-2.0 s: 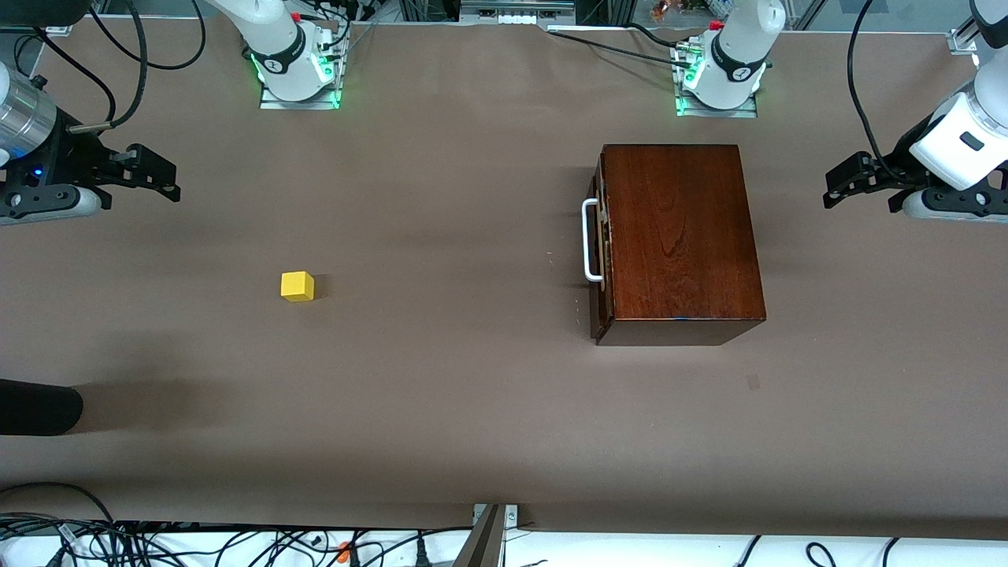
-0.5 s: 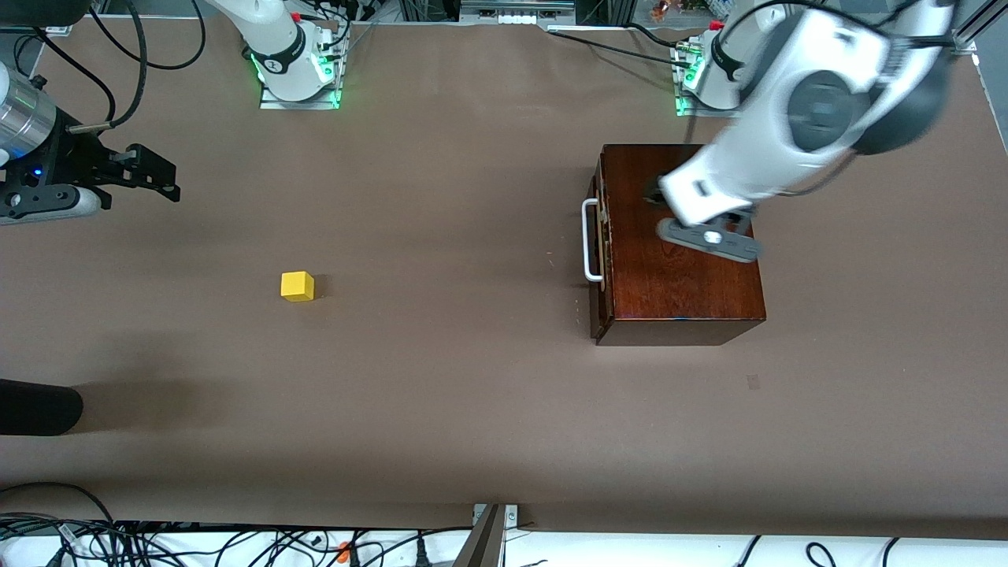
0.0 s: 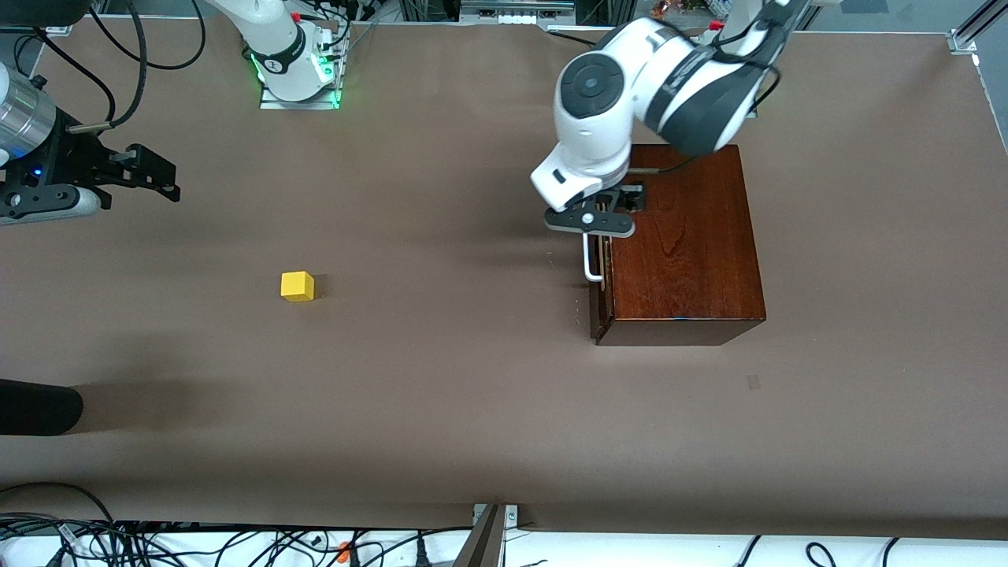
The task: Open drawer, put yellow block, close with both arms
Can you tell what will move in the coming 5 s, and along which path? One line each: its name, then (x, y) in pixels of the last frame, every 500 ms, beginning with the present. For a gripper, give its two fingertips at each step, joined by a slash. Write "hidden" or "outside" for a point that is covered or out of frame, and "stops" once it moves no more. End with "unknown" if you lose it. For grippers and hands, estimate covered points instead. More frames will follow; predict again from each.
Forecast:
wooden drawer with white handle: (668, 241) (668, 241) (668, 241) (668, 241) (668, 241) (667, 241) (665, 241) (652, 241) (634, 241) (624, 241) (616, 241)
robot's left gripper: (572, 207)/(623, 213) (564, 218)/(613, 220) (559, 219)/(605, 221) (559, 226)/(605, 227) (557, 231)/(601, 233) (555, 231)/(598, 233) (546, 232)/(588, 234) (526, 232)/(569, 235) (508, 231)/(551, 235) (494, 229)/(537, 234) (502, 208)/(549, 212)

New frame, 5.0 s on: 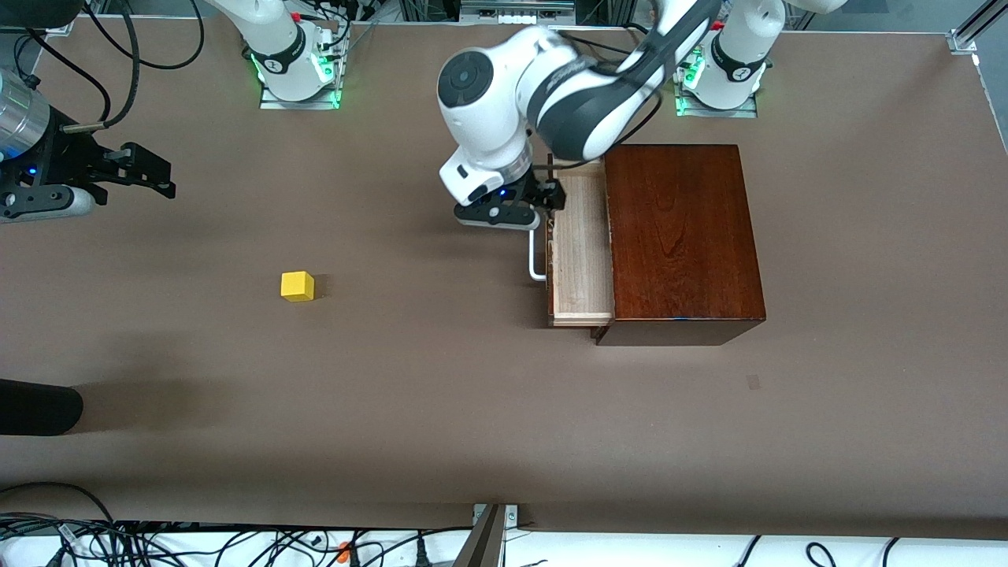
yellow block: (298, 287) (298, 287) (298, 287) (298, 287) (298, 287) (298, 287) (298, 287) (306, 287) (329, 287) (375, 277) (465, 245)
robot's left gripper: (502, 209)/(549, 213) (589, 206)/(648, 214) (718, 224)/(781, 245) (820, 228)/(883, 239) (833, 207)/(897, 215) (833, 204)/(896, 210) (850, 195)/(914, 200) stops
robot's right gripper: (108, 199)/(170, 193) (129, 211)/(189, 205) (181, 245)/(235, 235) (234, 276)/(280, 268) (255, 276)/(296, 271) (267, 279)/(307, 276) (275, 283)/(312, 280) (285, 285)/(307, 283) (288, 295)/(311, 288) (361, 281)/(383, 266) (450, 253)/(466, 231)

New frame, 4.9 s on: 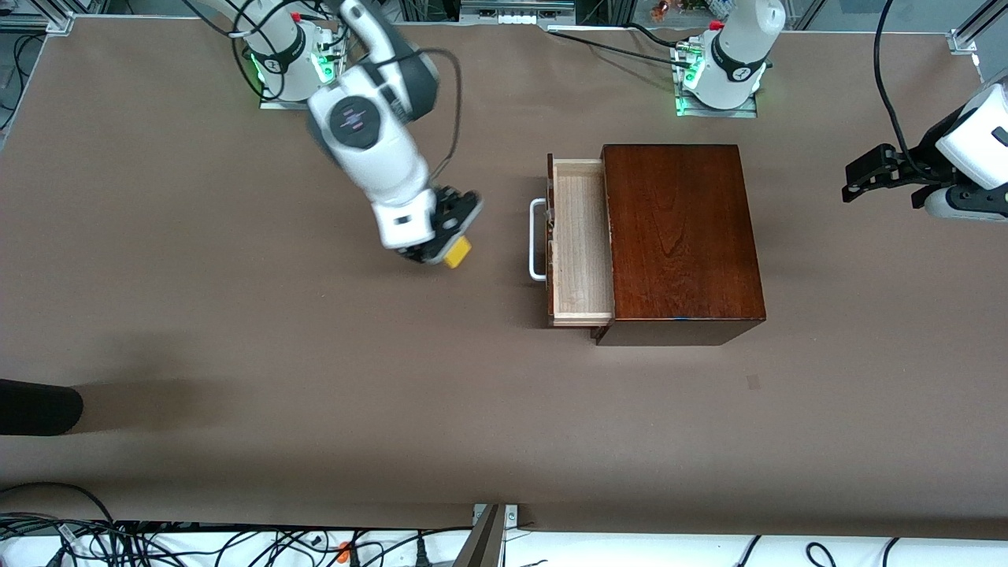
yellow block: (454, 250) (528, 215) (568, 199) (582, 207) (576, 220) (574, 223) stops
robot's left gripper: (846, 195)/(911, 201) (845, 196)/(909, 202) (844, 196)/(908, 202) (843, 196)/(907, 202) (843, 196)/(907, 202) (841, 198)/(904, 204) (841, 199)/(904, 205) (840, 199)/(904, 205) (806, 206)/(873, 213) (778, 202)/(841, 213) (627, 173)/(672, 204)
robot's right gripper: (435, 258)/(452, 236) (516, 227)/(525, 203) (556, 215)/(561, 191) (576, 224)/(579, 201) (569, 235)/(570, 213) (565, 239)/(566, 217) (566, 240)/(565, 219) (562, 245)/(564, 207) (503, 256)/(519, 211) (307, 323)/(356, 277) (178, 294)/(238, 264)

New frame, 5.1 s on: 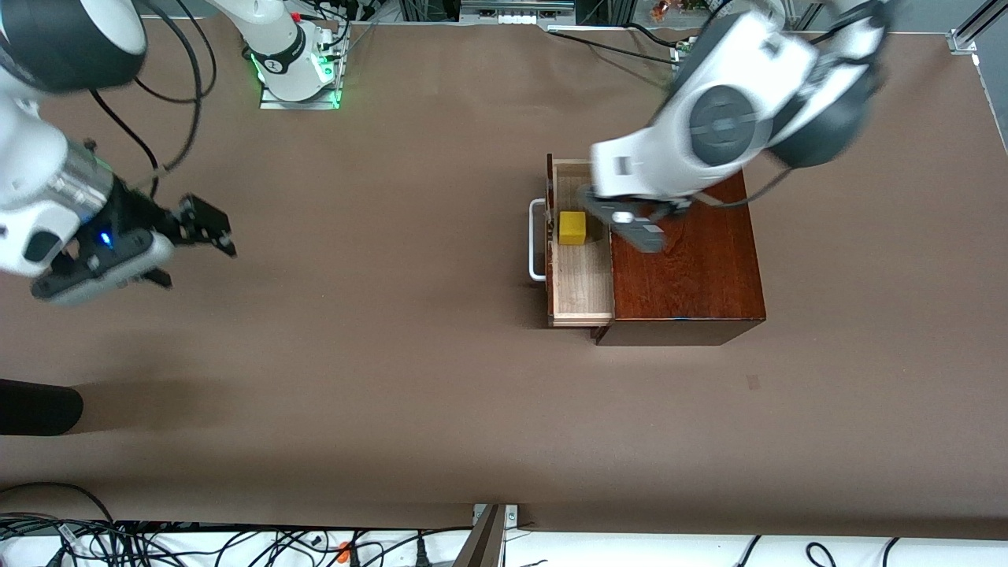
yellow block: (572, 227) (572, 227) (572, 227) (574, 227) (592, 227) hidden hidden hidden hidden hidden hidden
wooden drawer with white handle: (616, 241) (616, 241) (616, 241) (618, 241) (637, 241) (656, 241) (665, 241) stops
robot's left gripper: (608, 172)/(650, 206) (494, 186)/(512, 231) (488, 198)/(495, 240) (515, 222)/(509, 263) (543, 225)/(538, 268) (573, 223)/(571, 267) (583, 223)/(582, 268) (576, 214)/(577, 261) (655, 194)/(674, 249) (733, 195)/(775, 247) (816, 199)/(880, 230)
robot's right gripper: (171, 281)/(230, 253) (130, 213)/(189, 202) (115, 209)/(177, 202) stops

